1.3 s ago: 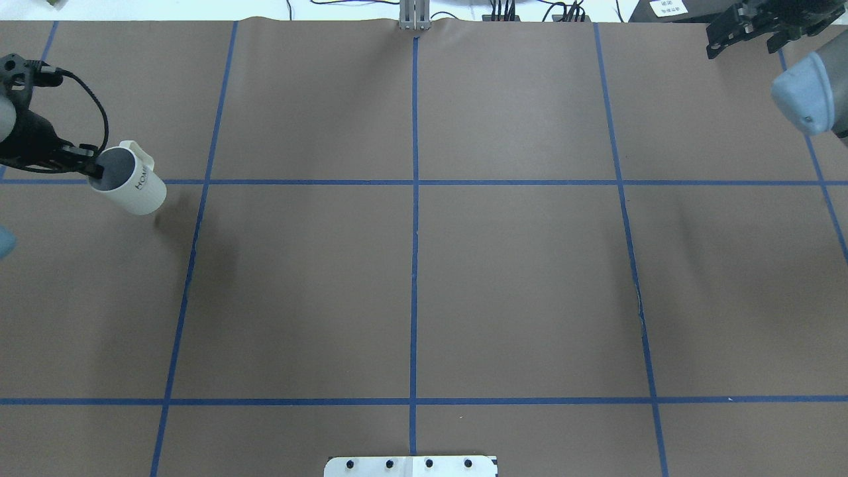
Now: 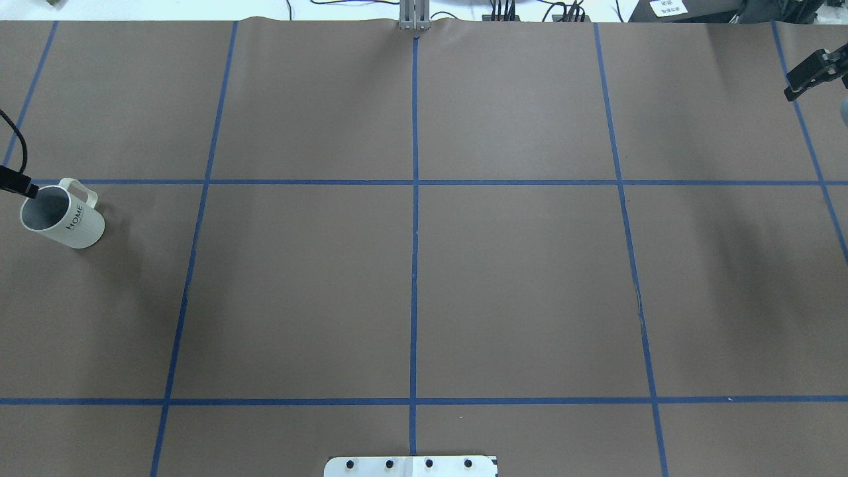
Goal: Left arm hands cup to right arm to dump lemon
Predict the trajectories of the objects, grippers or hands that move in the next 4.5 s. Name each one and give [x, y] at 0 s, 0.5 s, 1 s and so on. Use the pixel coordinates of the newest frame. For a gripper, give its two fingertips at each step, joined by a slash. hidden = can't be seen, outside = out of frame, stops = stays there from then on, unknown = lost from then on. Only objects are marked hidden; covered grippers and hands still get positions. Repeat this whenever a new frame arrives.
robot's left gripper: outside/[33, 192] outside outside outside outside outside outside outside stops
robot's right gripper: [788, 96]/[841, 84] [816, 109]/outside outside outside outside stops

